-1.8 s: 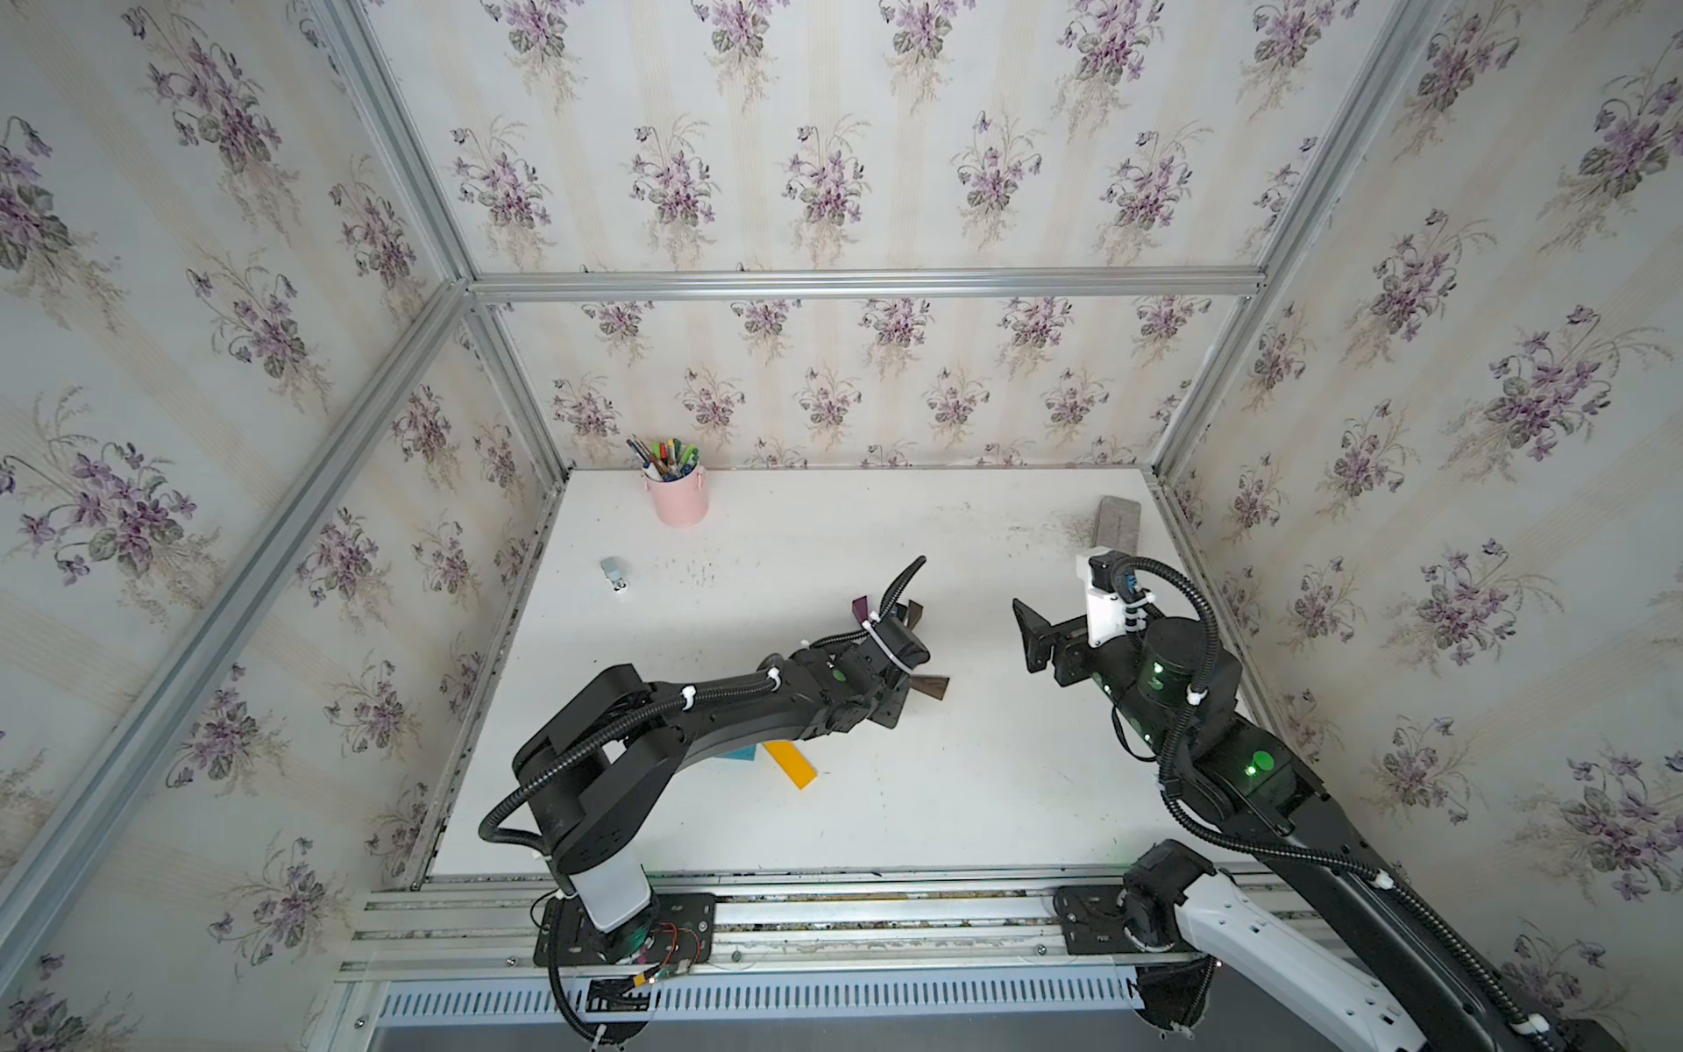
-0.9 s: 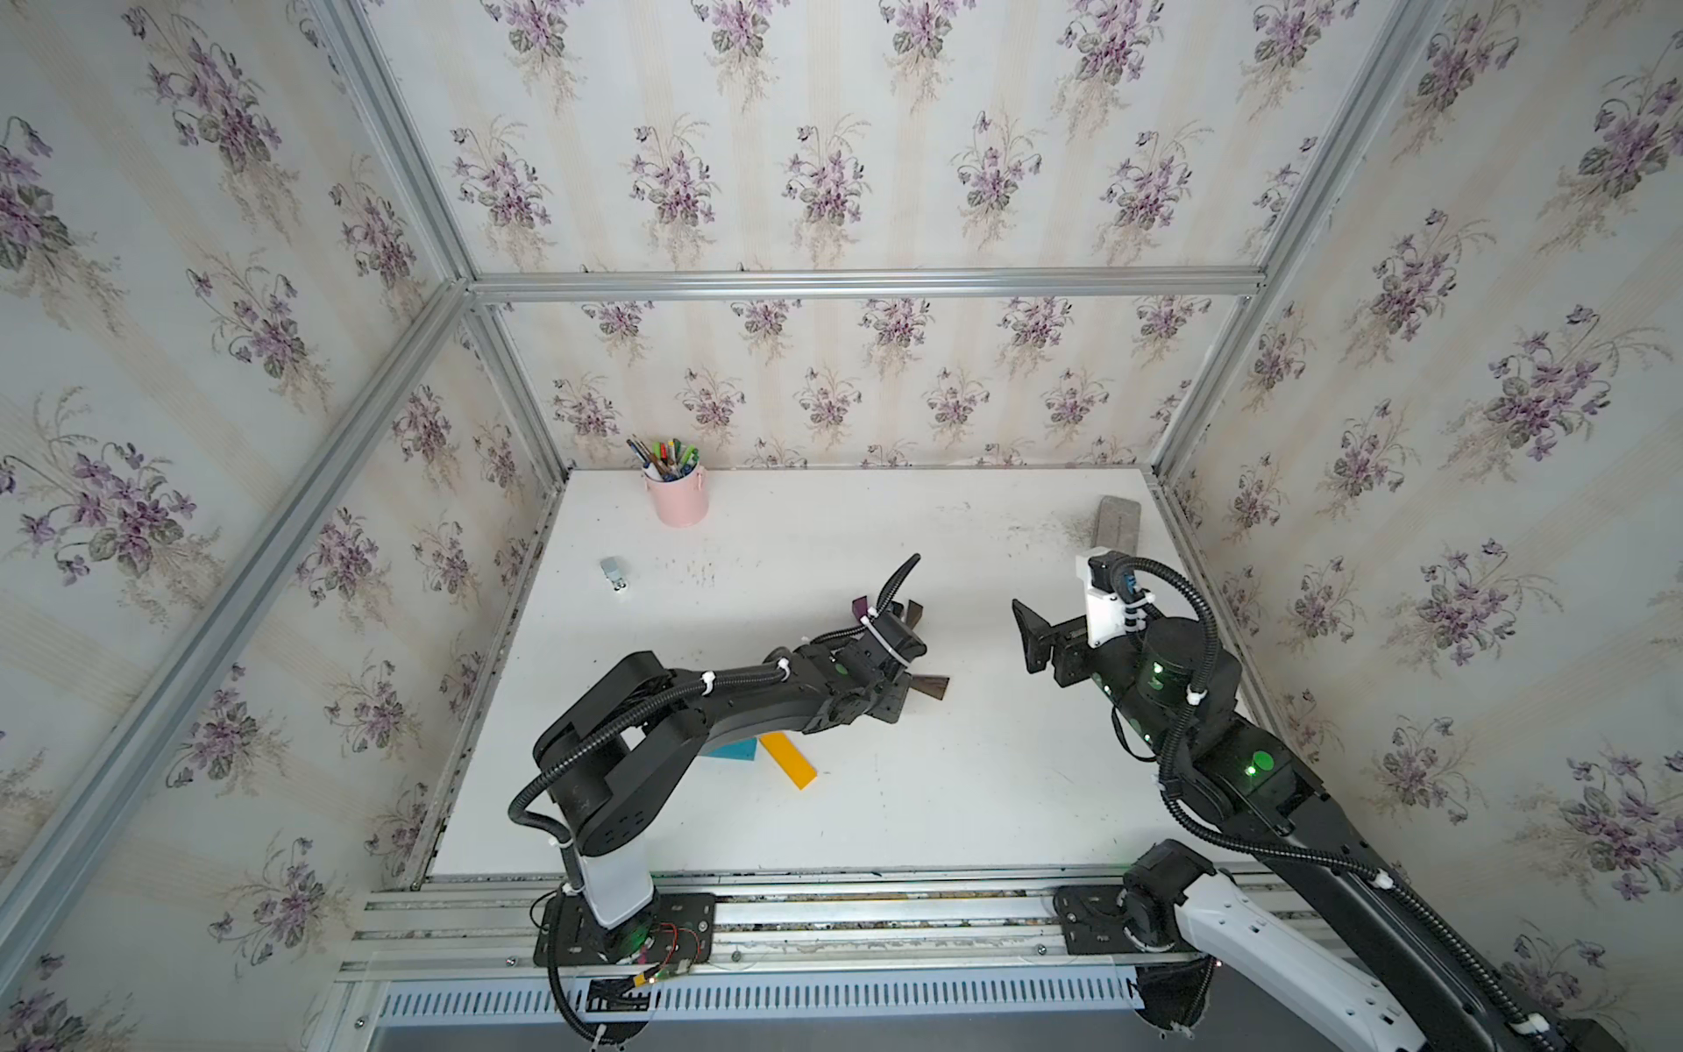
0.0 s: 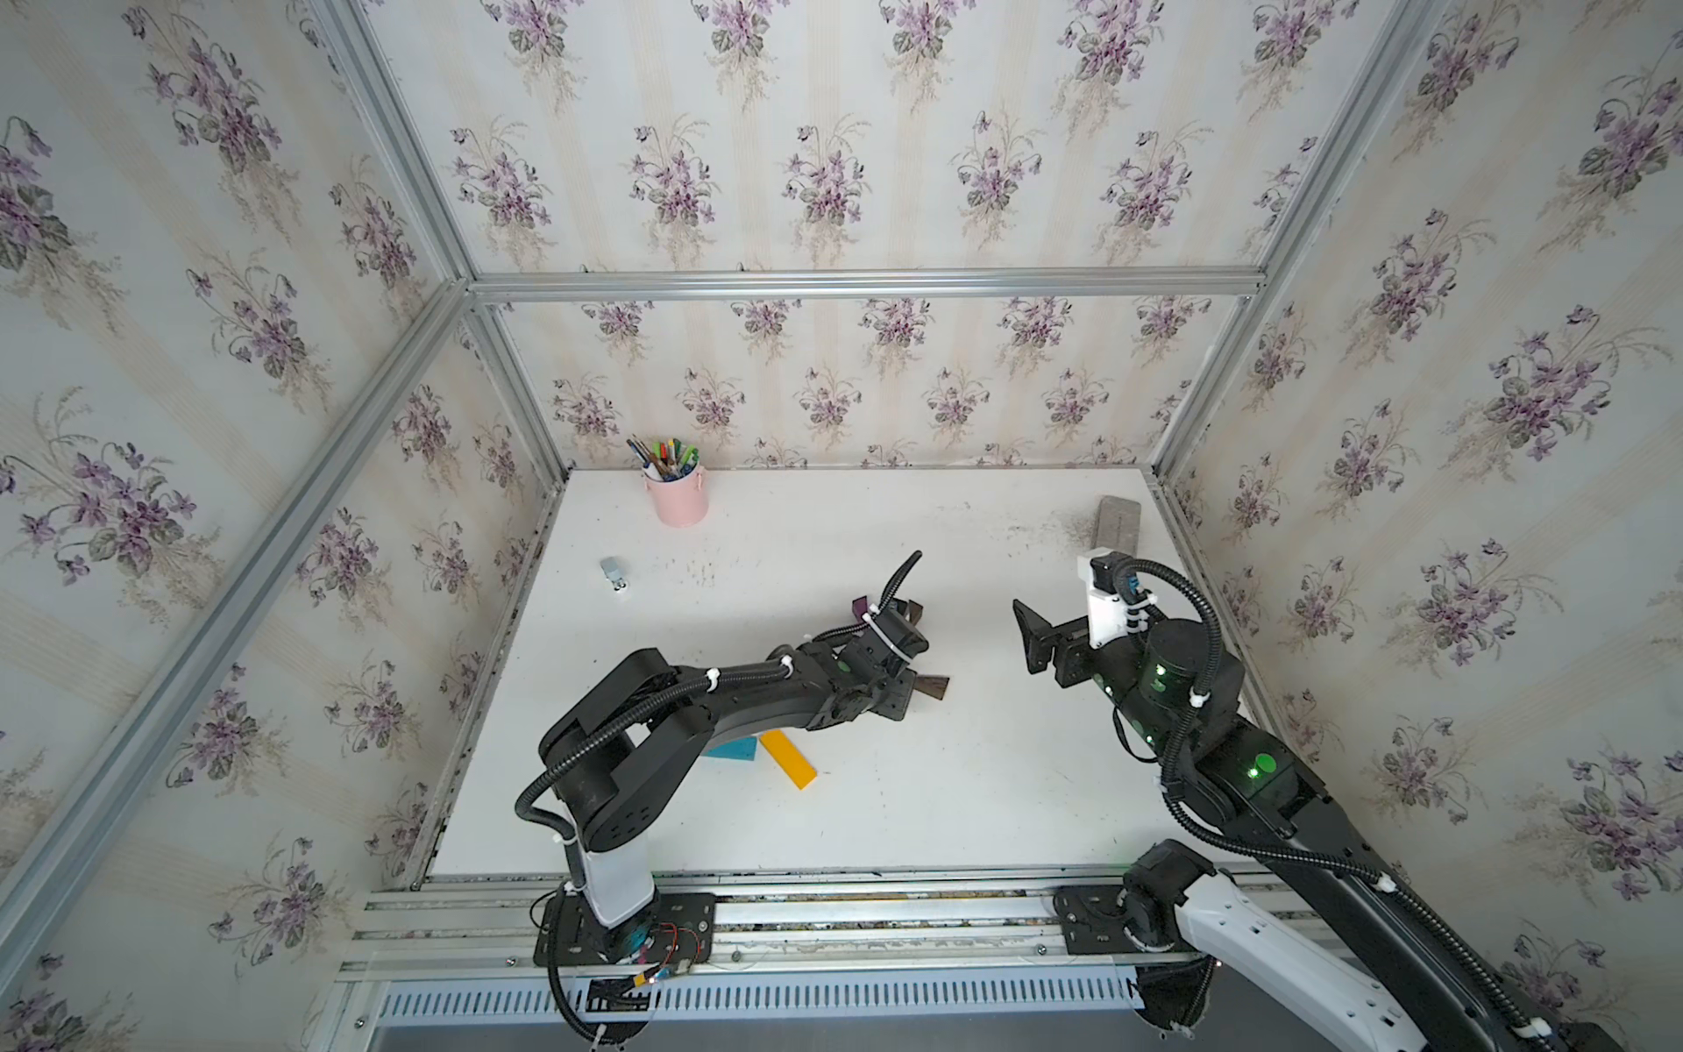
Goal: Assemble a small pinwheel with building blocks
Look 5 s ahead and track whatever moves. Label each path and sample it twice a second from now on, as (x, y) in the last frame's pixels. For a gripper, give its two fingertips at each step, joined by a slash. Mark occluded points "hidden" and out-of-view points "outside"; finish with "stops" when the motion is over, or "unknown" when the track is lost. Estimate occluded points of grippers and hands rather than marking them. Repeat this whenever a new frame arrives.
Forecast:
left gripper: (894, 705)/(857, 663) (880, 680)/(850, 650) (816, 675)/(777, 661) (734, 718)/(660, 692) (683, 749)/(605, 725) (665, 757)/(584, 733) (664, 757)/(583, 734) (663, 757)/(584, 734) (663, 757)/(584, 734) (713, 752)/(637, 721) (772, 765)/(711, 730)
right gripper: (1012, 600)/(1023, 610) (1007, 603)/(1019, 612) (941, 660)/(960, 649) (836, 744)/(863, 723) (792, 771)/(816, 745) (771, 774)/(801, 747) (770, 773)/(799, 749) (773, 773)/(799, 750) (794, 778)/(821, 757) (863, 778)/(892, 768) (869, 775)/(899, 767)

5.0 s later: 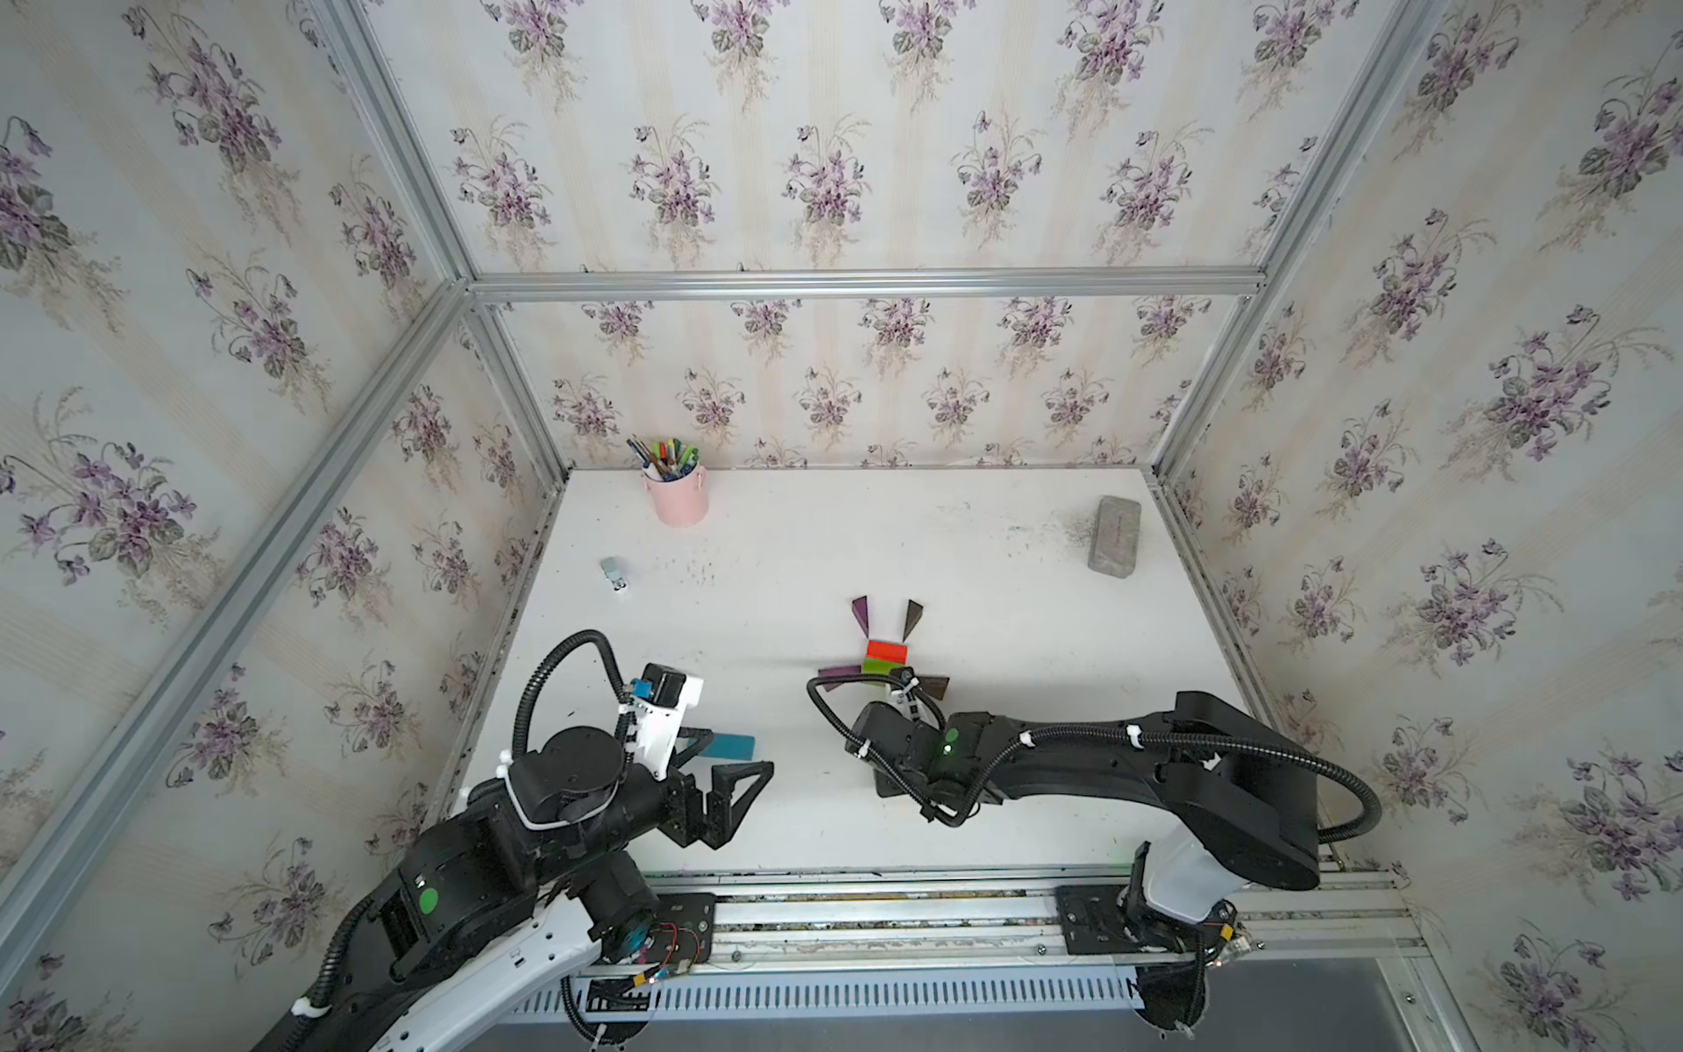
left gripper: (773, 765)/(713, 731) (752, 755)/(694, 715) (750, 760)/(692, 715) (765, 759)/(711, 725) (803, 765)/(768, 749) (845, 788)/(820, 763) (870, 778)/(836, 763) (889, 771)/(847, 763) (888, 766)/(848, 758) (886, 760)/(851, 752) (886, 750)/(854, 745)
right gripper: (870, 776)/(899, 768) (855, 760)/(886, 757) (849, 753)/(888, 752) (875, 735)/(914, 732) (936, 699)/(975, 686) (962, 681)/(1022, 655) (975, 695)/(1027, 663) (994, 705)/(1041, 668) (998, 711)/(1045, 672) stops

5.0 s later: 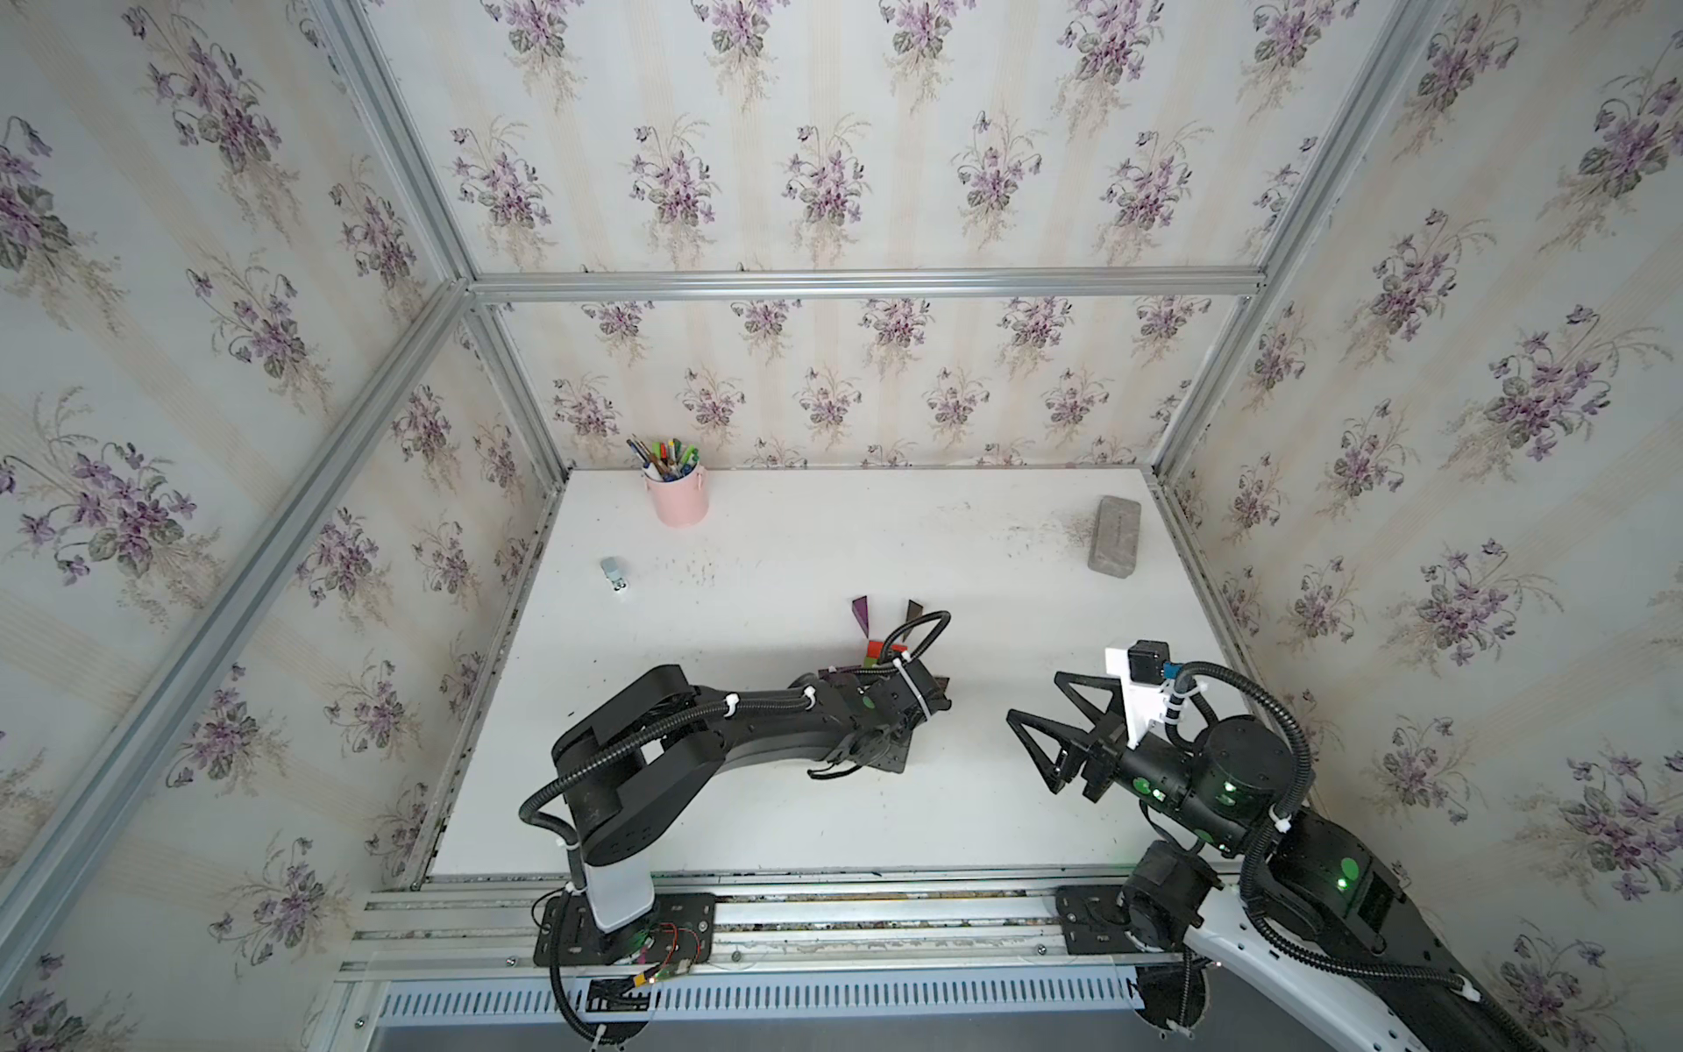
left gripper: (886, 750)/(855, 744) (886, 739)/(857, 734) (886, 736)/(857, 730) (886, 733)/(857, 728) (888, 731)/(856, 726) (893, 731)/(852, 724) (884, 734)/(839, 725) (798, 758)/(763, 740) (726, 777)/(698, 751) stops
right gripper: (1007, 713)/(1055, 676) (1010, 713)/(1057, 676) (1011, 713)/(1058, 676) (1012, 715)/(1060, 676) (1012, 715)/(1060, 676) (1012, 715)/(1060, 676) (1011, 716)/(1057, 676) (986, 737)/(1024, 690) (959, 765)/(987, 709) stops

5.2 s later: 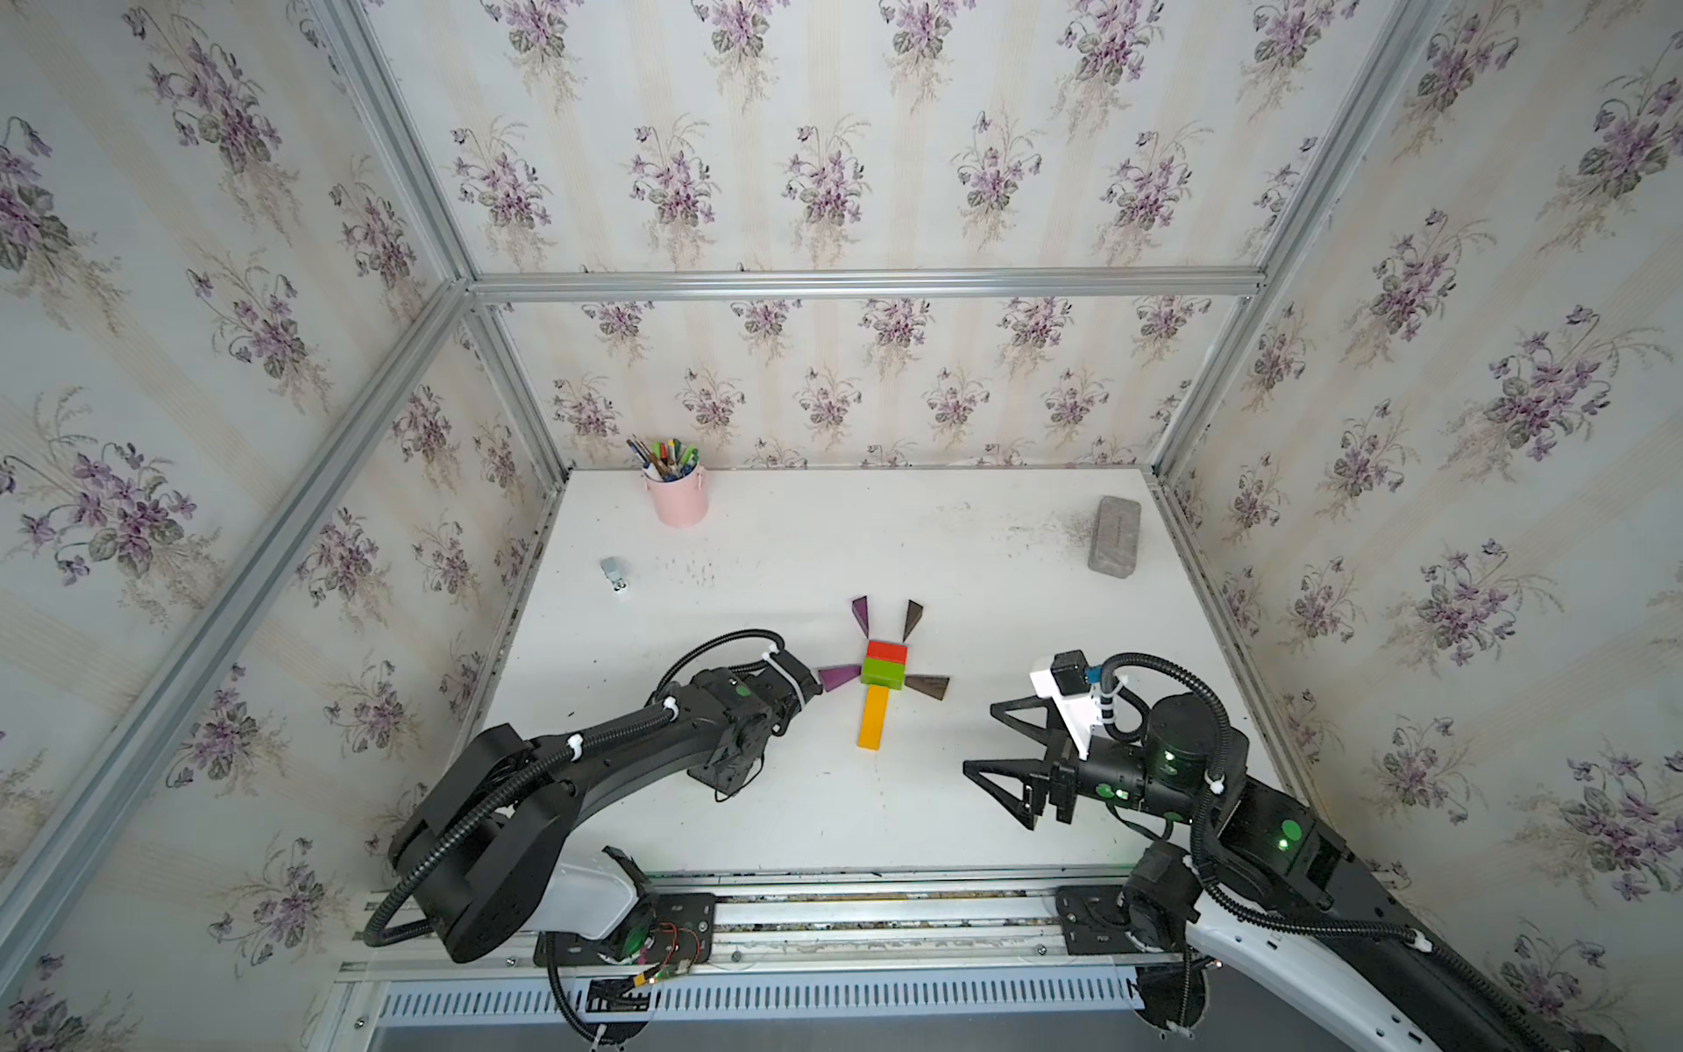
left gripper: (728, 781)/(694, 757) (731, 776)/(697, 755) (727, 773)/(694, 752) (723, 766)/(692, 742) (745, 765)/(716, 745) (786, 769)/(757, 760) (833, 785)/(804, 780) (884, 810)/(855, 805) stops
right gripper: (963, 765)/(989, 707) (963, 765)/(989, 707) (963, 765)/(989, 707) (963, 765)/(989, 707) (960, 762)/(989, 706) (956, 757)/(989, 703) (969, 756)/(1003, 702) (994, 757)/(1026, 702) stops

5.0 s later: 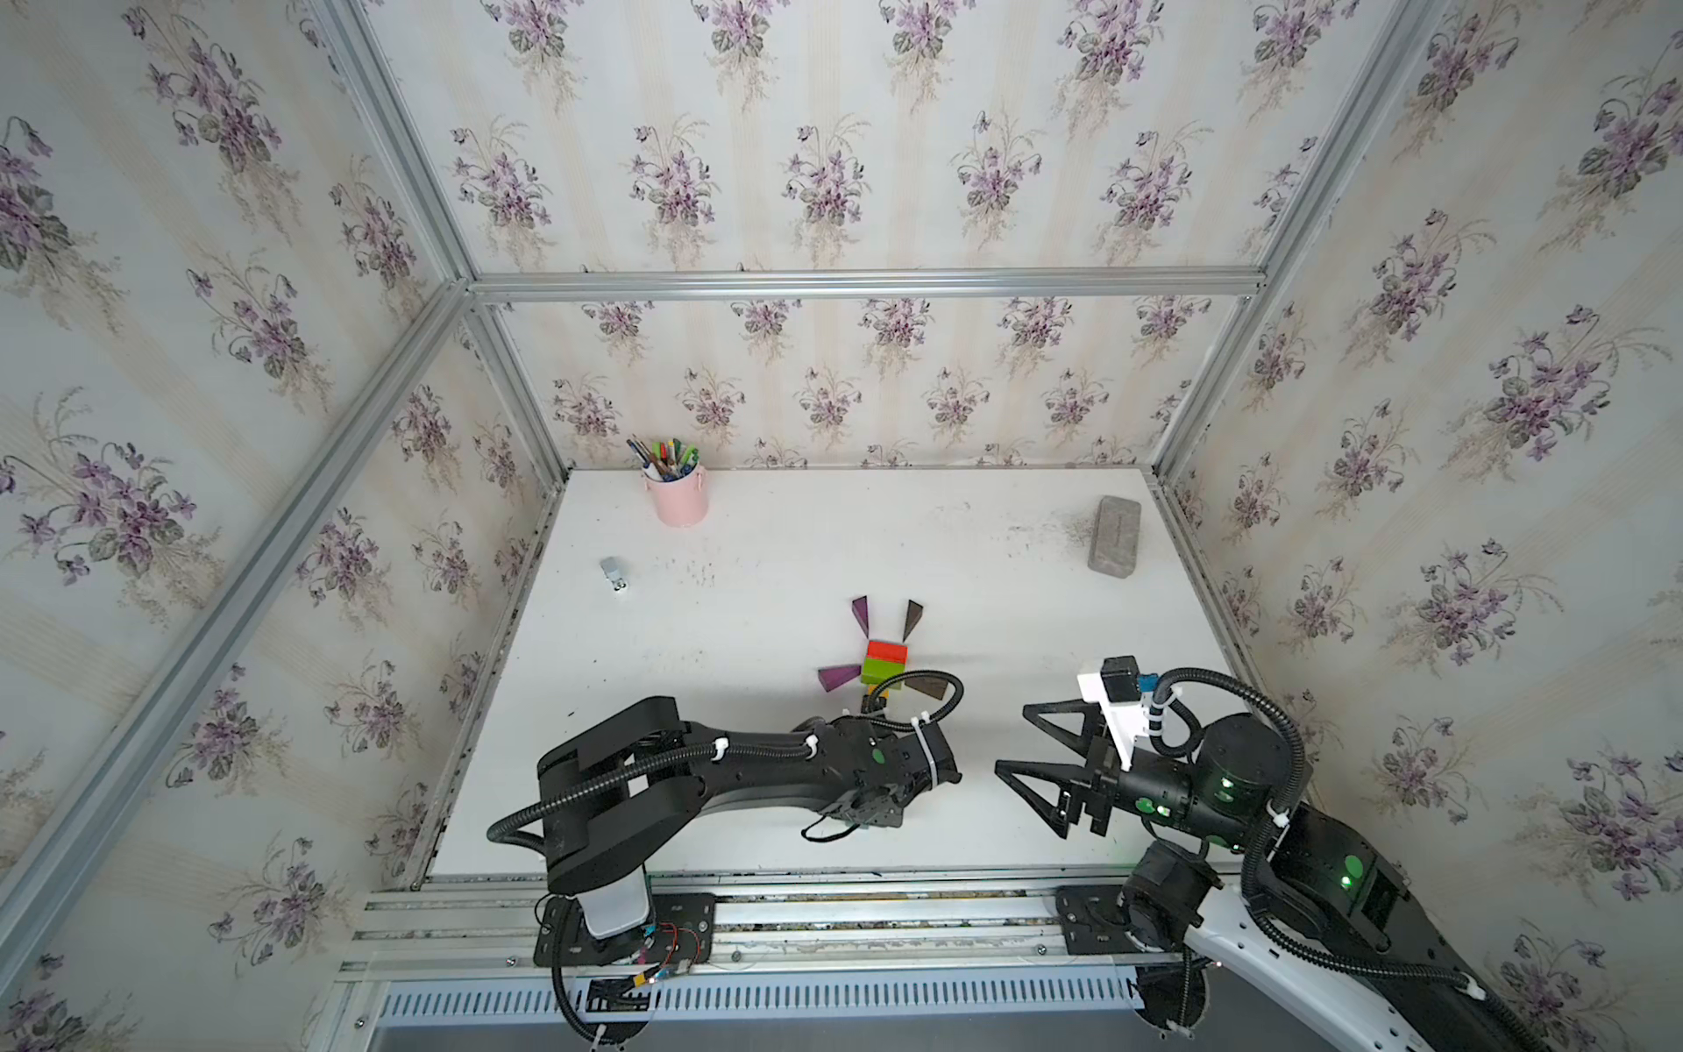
left gripper: (884, 805)/(855, 800) (884, 802)/(855, 797) (884, 799)/(855, 794) (884, 796)/(854, 791) (884, 793)/(852, 788) (884, 790)/(852, 785) (891, 789)/(847, 781) (903, 794)/(836, 780) (914, 797)/(827, 779) (922, 792)/(832, 774) (923, 785)/(834, 767)

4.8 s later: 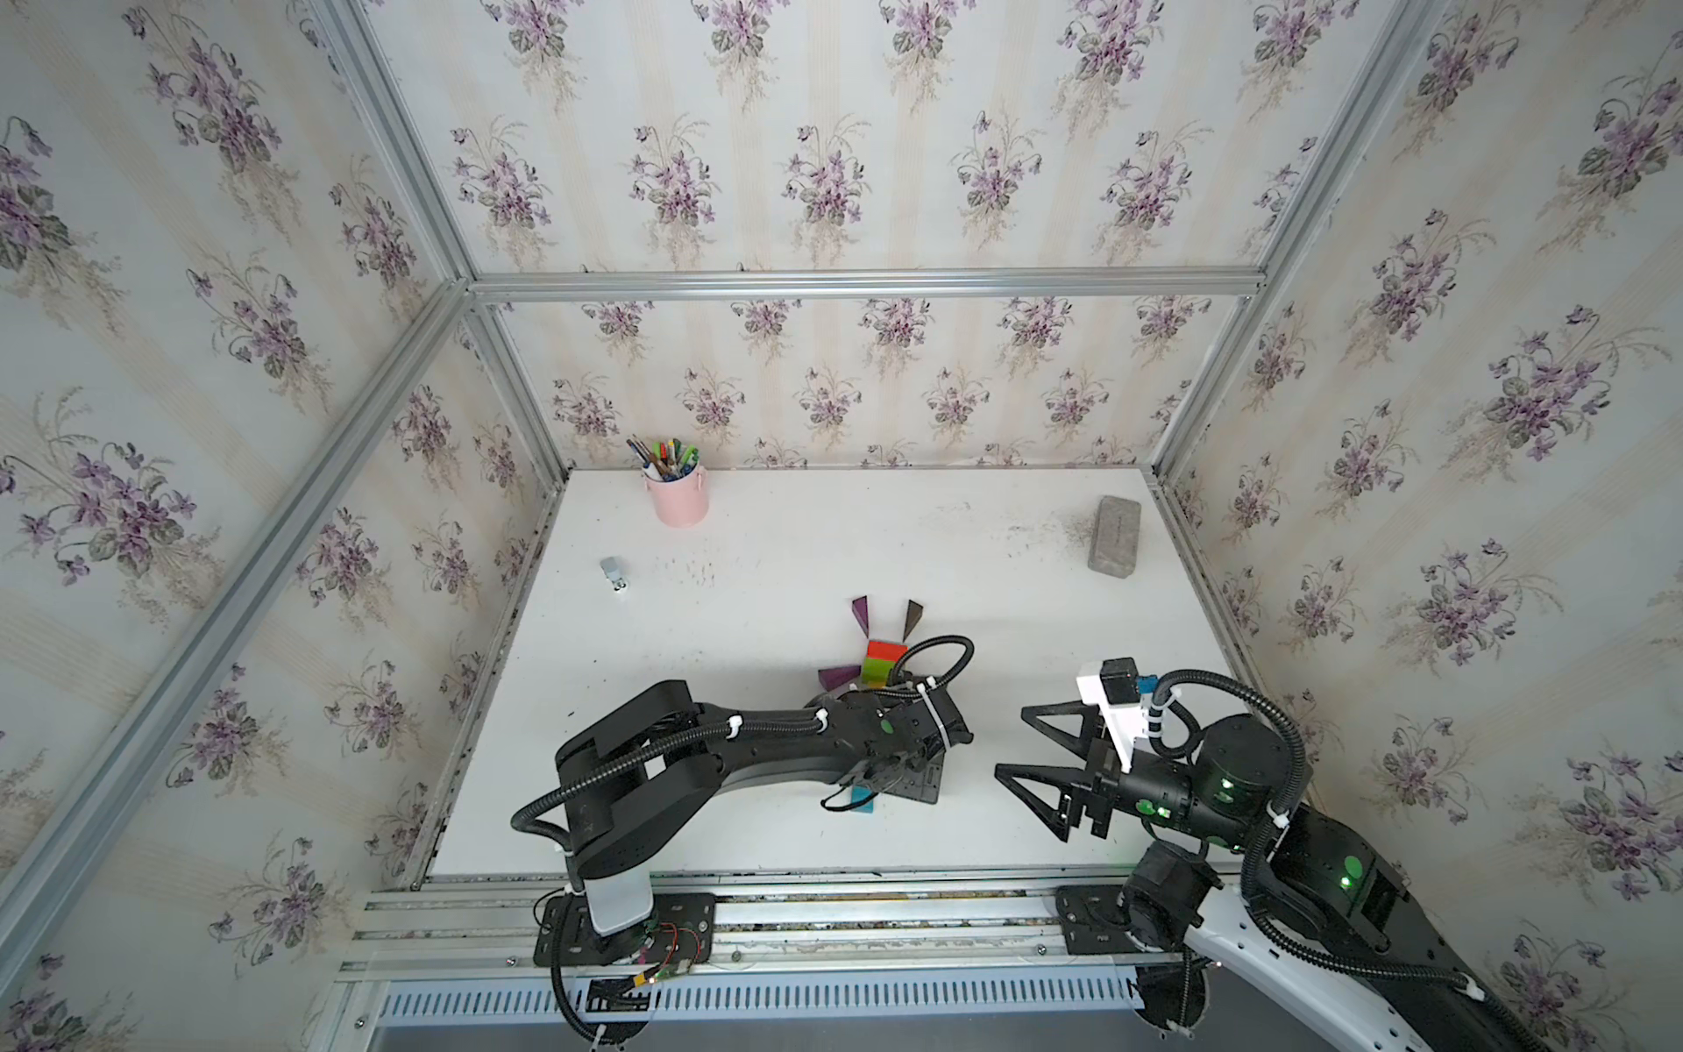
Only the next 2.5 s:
left gripper: (926, 789)/(836, 771) (920, 781)/(831, 763) (810, 700)/(802, 657) (741, 672)/(730, 651) (703, 645)/(690, 636) (711, 620)/(700, 608)
right gripper: (994, 768)/(1020, 710) (994, 768)/(1020, 710) (976, 729)/(1023, 686) (1050, 659)/(1072, 637) (1086, 613)/(1093, 603) (1066, 602)/(1072, 591)

